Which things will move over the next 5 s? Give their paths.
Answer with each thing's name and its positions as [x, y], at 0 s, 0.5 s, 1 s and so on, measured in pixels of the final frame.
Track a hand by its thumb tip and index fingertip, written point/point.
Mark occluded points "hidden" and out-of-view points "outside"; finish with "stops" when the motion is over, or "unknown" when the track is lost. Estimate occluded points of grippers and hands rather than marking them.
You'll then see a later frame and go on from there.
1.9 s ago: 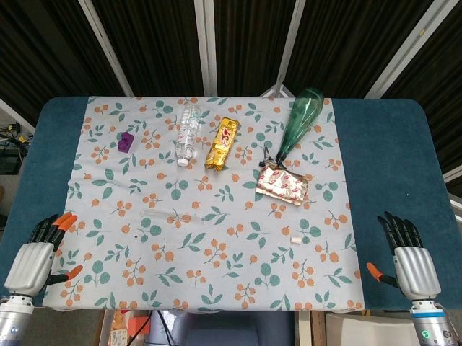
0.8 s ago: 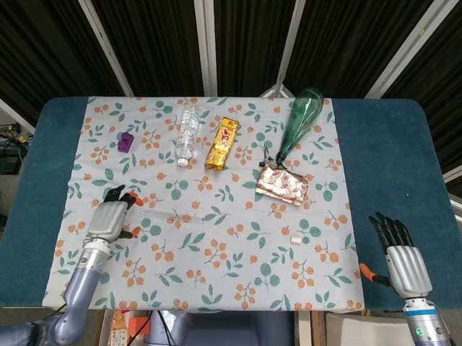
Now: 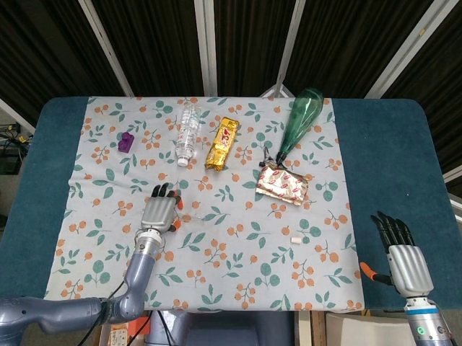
clear glass test tube: [172, 216] [173, 216] [175, 201] [178, 193] [178, 182] [178, 178] [177, 174] [183, 167] stops
left robot hand: [179, 222]/[181, 208] [180, 218]/[182, 210] [181, 207]/[183, 198] [184, 199]/[187, 191] [186, 188]/[188, 180] [184, 185]/[188, 176] [183, 182]/[186, 173] [190, 172]/[193, 164] [190, 173]/[193, 165] [189, 174]/[193, 167] [191, 177]/[194, 169]
right robot hand: [360, 262]/[371, 215] [360, 263]/[371, 216] [360, 263]/[372, 216] [349, 255]/[357, 210] [313, 250]/[313, 223] [301, 253]/[301, 231] [298, 250]/[298, 232] [293, 249]/[293, 234] [295, 244]/[295, 234] [297, 244]/[297, 234] [298, 239]/[298, 231]

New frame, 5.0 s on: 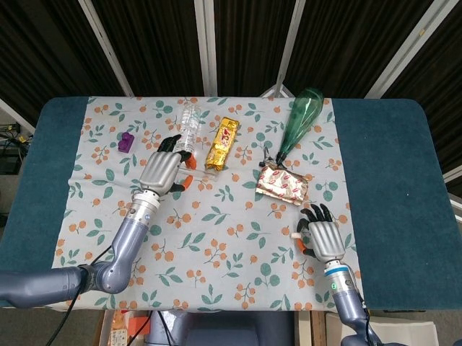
clear glass test tube: [182, 170] [191, 173] [201, 180] [210, 179] [217, 177] [220, 174] [223, 173] [224, 173] [224, 174] [226, 176] [227, 177]
small white stopper: [296, 236] [301, 223] [305, 183] [294, 172] [283, 167] [277, 166] [275, 163] [267, 164] [262, 164] stops
left robot hand: [191, 177]/[194, 169] [200, 179]/[203, 171] [210, 185]/[212, 177] [219, 183]/[220, 175] [224, 181]/[225, 174] [228, 177]/[229, 169] [232, 175]/[233, 168] [233, 176]/[234, 169] [234, 177]/[235, 170] stops
right robot hand: [298, 239]/[298, 231] [302, 227]/[303, 219] [307, 187]/[308, 180] [296, 177]/[297, 167] [287, 171]/[286, 161] [281, 170]/[279, 160] [279, 167]/[277, 158] [271, 168]/[268, 159] [267, 169]/[263, 159] stops

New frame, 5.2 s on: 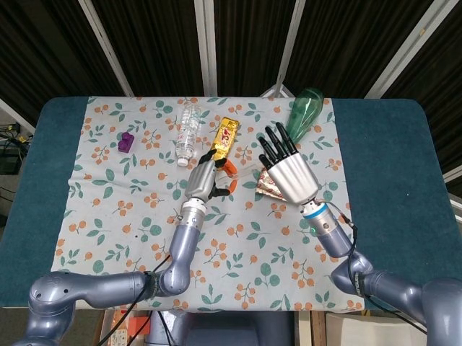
clear glass test tube: [227, 177] [228, 178] [230, 180] [232, 182] [233, 182] [234, 182] [224, 175] [216, 182] [202, 203] [191, 213] [187, 216]
small white stopper: [262, 164] [259, 168] [257, 170] [256, 172] [257, 172] [258, 172] [258, 170] [248, 185] [235, 210] [223, 218] [219, 219]
left robot hand: [235, 180]/[236, 173] [236, 181]/[237, 174] [239, 183]/[239, 175] [240, 183]/[241, 176] [242, 184]/[243, 176] [243, 183]/[244, 175] [236, 179]/[237, 171] [222, 188]/[224, 180] [208, 208]/[212, 200] [197, 216]/[201, 208] [190, 219]/[193, 207]
right robot hand: [266, 169]/[262, 159] [264, 172]/[259, 161] [262, 175]/[256, 164] [260, 176]/[254, 165] [261, 176]/[255, 165] [263, 177]/[258, 167] [276, 173]/[273, 162] [296, 167]/[293, 156] [301, 166]/[299, 155] [305, 169]/[303, 156] [307, 173]/[305, 160]

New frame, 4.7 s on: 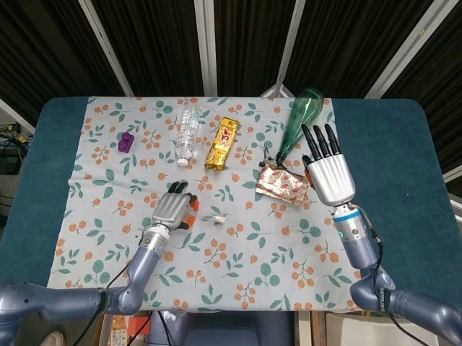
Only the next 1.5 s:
left robot hand: [193, 218]/[197, 210] [187, 221]/[191, 205] [151, 227]/[151, 195] [114, 234]/[110, 185]
right robot hand: [306, 170]/[304, 157] [308, 174]/[305, 161] [339, 207]/[347, 177] [371, 240]/[389, 192]

